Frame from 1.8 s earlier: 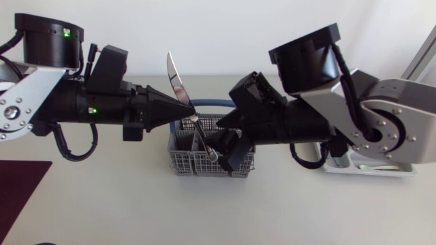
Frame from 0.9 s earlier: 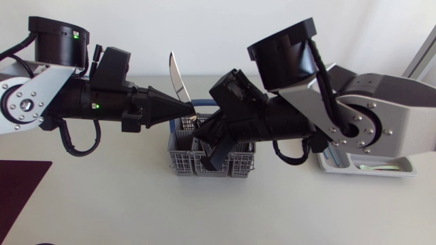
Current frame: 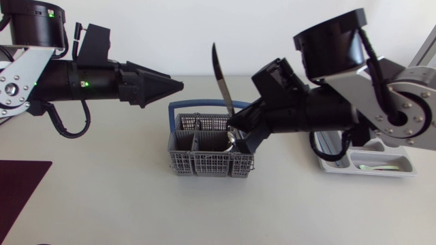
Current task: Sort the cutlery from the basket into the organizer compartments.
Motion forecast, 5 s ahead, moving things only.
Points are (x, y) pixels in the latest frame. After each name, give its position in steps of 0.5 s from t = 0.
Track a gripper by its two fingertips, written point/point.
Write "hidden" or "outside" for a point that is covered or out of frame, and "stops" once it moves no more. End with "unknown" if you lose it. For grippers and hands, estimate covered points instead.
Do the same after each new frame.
metal table knife: (226, 96) (318, 81) (370, 97) (377, 104) (384, 111) (374, 118) (367, 122) stops
robot's left gripper: (172, 84)/(185, 93) (184, 90)/(204, 108) (205, 121)/(222, 148) (204, 118)/(221, 145) (207, 120)/(223, 148) (209, 123)/(225, 151) (213, 126)/(228, 155) (223, 126)/(237, 149) (225, 136)/(235, 150) (226, 142)/(234, 152) (224, 147)/(229, 153)
robot's right gripper: (229, 122)/(230, 121) (313, 103)/(314, 102) (363, 113)/(365, 113) (383, 111)/(384, 111) (380, 122)/(381, 122) (373, 128)/(375, 128) (371, 126)/(388, 125) (365, 120)/(388, 118) (355, 120)/(379, 116) (353, 120)/(378, 116) (351, 121)/(375, 116)

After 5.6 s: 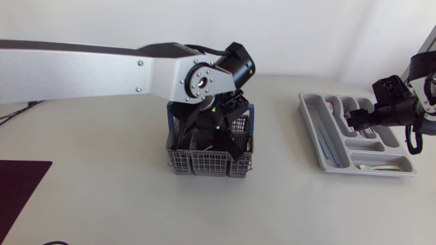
white plastic spoon: (213, 145) (213, 120) (231, 105) (250, 121) (263, 132) (266, 135) (269, 139) (294, 136) (319, 133) (366, 136) (384, 148)
robot's left gripper: (218, 145)/(218, 146) (217, 118)/(217, 118) (232, 101)/(232, 101) (252, 124)/(252, 124) (262, 124)/(262, 124) (267, 126)/(267, 126) (269, 129)/(269, 129) (265, 123)/(271, 126) (233, 92)/(257, 105) (231, 114)/(254, 139) (231, 121)/(252, 145)
robot's right gripper: (349, 122)/(374, 116) (341, 119)/(366, 112) (312, 123)/(334, 110) (280, 142)/(295, 121) (269, 148)/(279, 129) (263, 144)/(271, 128) (260, 140)/(263, 135) (261, 138)/(261, 138) (301, 133)/(301, 133) (358, 137)/(358, 137) (377, 148)/(377, 148)

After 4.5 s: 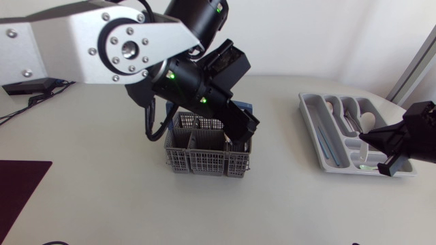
white plastic spoon: (366, 136) (384, 148) (385, 154) (376, 161) (374, 167) stops
small metal spoon: (243, 154) hidden hidden hidden hidden hidden hidden hidden hidden hidden (245, 123)
robot's left gripper: (231, 114)/(254, 139) (231, 121)/(252, 145) (231, 123)/(252, 148) (230, 124)/(251, 149) (232, 128)/(252, 153) (235, 139)/(252, 156) (235, 143)/(245, 151) (240, 151)/(244, 154) (240, 151)/(240, 151) (243, 137)/(243, 137) (247, 112)/(247, 112)
robot's right gripper: (358, 137)/(358, 137) (377, 148)/(377, 148) (378, 155)/(378, 154) (372, 163)/(376, 158) (378, 154)/(390, 142) (369, 148)/(388, 132) (353, 147)/(373, 128) (351, 148)/(372, 129) (346, 153)/(366, 132) (343, 155)/(363, 133) (318, 154)/(336, 129)

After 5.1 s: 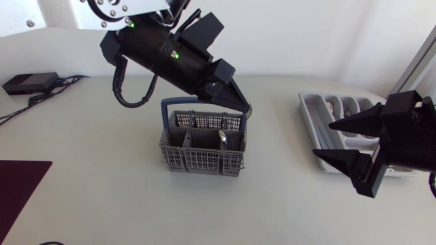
small metal spoon: (245, 123) (263, 140) (274, 150) (275, 150) (275, 150) (283, 148) (323, 135) (367, 136) (378, 147) (384, 158) (375, 165)
robot's left gripper: (248, 117)/(248, 117) (271, 142)/(271, 142) (276, 145)/(276, 145) (277, 147)/(277, 147) (277, 146)/(277, 146) (264, 135)/(277, 139) (227, 115)/(247, 129) (214, 122)/(233, 138) (209, 128)/(228, 146) (207, 128)/(226, 146) (205, 130)/(224, 147)
robot's right gripper: (310, 154)/(327, 128) (281, 151)/(295, 126) (272, 159)/(282, 140) (265, 154)/(272, 141) (266, 153)/(267, 151) (269, 152)/(269, 151) (315, 138)/(315, 138) (368, 139)/(368, 139) (378, 155)/(378, 155) (378, 160)/(381, 159) (383, 159)/(395, 152)

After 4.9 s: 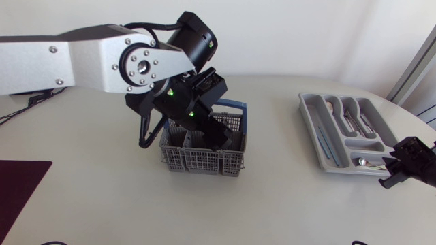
robot's left gripper: (206, 129)/(224, 147) (207, 127)/(226, 143) (203, 132)/(221, 141) (205, 135)/(221, 141) (213, 138)/(226, 142) (220, 137)/(228, 139) (228, 138)/(231, 139) (226, 144)/(227, 144) (221, 136)/(226, 137) (226, 122)/(233, 124) (224, 130)/(231, 132)
robot's right gripper: (381, 160)/(389, 156) (375, 154)/(396, 142) (357, 150)/(379, 137) (351, 149)/(373, 136) (348, 151)/(370, 137) (347, 152)/(368, 139) (345, 153)/(367, 140) (344, 153)/(366, 139) (342, 155)/(364, 141) stops

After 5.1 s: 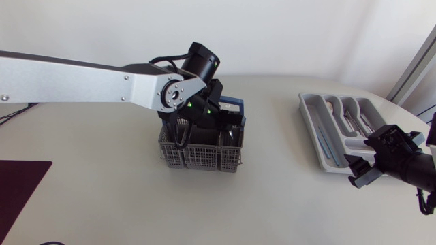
metal spoon: (230, 144) (230, 144) hidden hidden hidden (207, 92) (228, 98) (257, 123) (267, 135) stops
gray cutlery basket with blue handle: (201, 136) (201, 136) (199, 133) (194, 130) (191, 129) stops
robot's left gripper: (224, 132)/(231, 133) (227, 136)/(234, 137) (231, 137)/(232, 137) (222, 137)/(222, 137) (207, 130)/(207, 130) (208, 106)/(208, 106) (226, 86)/(226, 86) (261, 117)/(261, 117) (270, 125)/(270, 125) stops
robot's right gripper: (342, 158)/(363, 144) (342, 158)/(363, 144) (341, 159)/(363, 145) (341, 160)/(362, 146) (337, 160)/(358, 146) (332, 157)/(353, 141) (309, 137)/(330, 119) (279, 146)/(295, 127) (260, 151)/(274, 134) (258, 142)/(265, 134) (257, 139)/(258, 138)

